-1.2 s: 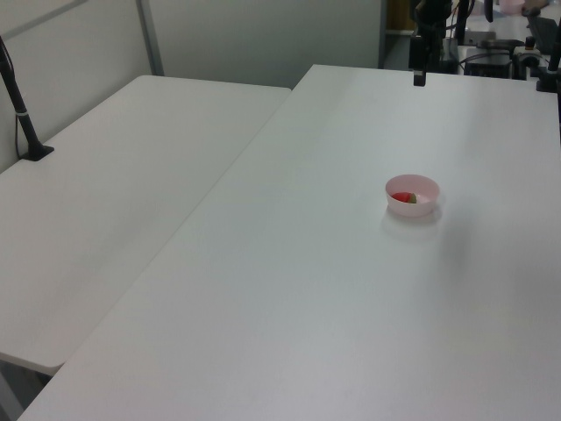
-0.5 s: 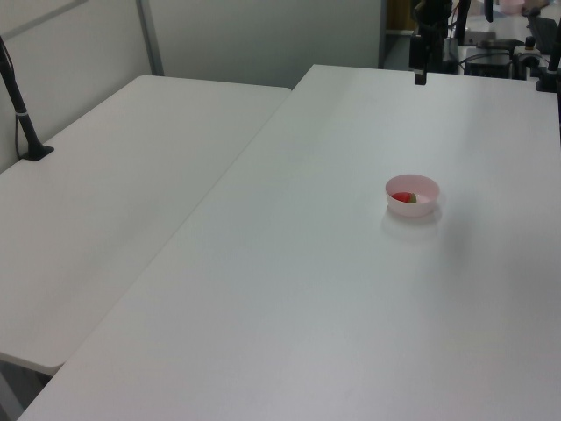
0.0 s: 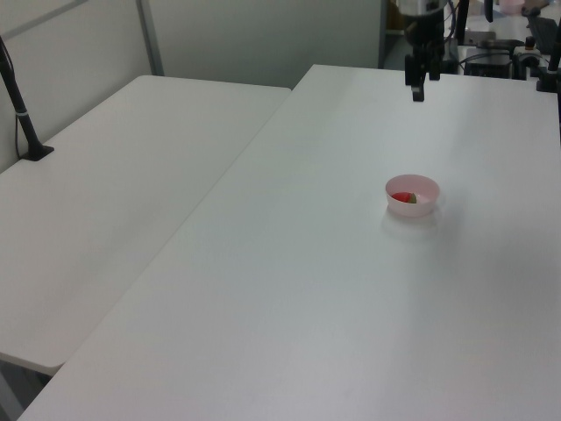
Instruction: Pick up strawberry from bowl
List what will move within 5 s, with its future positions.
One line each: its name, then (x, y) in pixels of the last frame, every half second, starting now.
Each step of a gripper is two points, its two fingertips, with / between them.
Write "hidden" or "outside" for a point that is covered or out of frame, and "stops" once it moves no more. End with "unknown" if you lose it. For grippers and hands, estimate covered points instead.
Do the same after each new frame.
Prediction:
red strawberry: (403, 198) (403, 198) (403, 198) (403, 198) (404, 197) (410, 193) (413, 160) (404, 141) (397, 150) (399, 159) (401, 161)
gripper: (434, 83)/(419, 102) (437, 130)/(419, 150) (425, 169)/(401, 185) (416, 185)/(394, 200) (415, 191)/(397, 203) (417, 189)/(404, 198) (421, 156)/(409, 166) (410, 127)/(400, 135) (402, 147)/(392, 156) (406, 139)/(388, 153) (396, 94)/(376, 113)

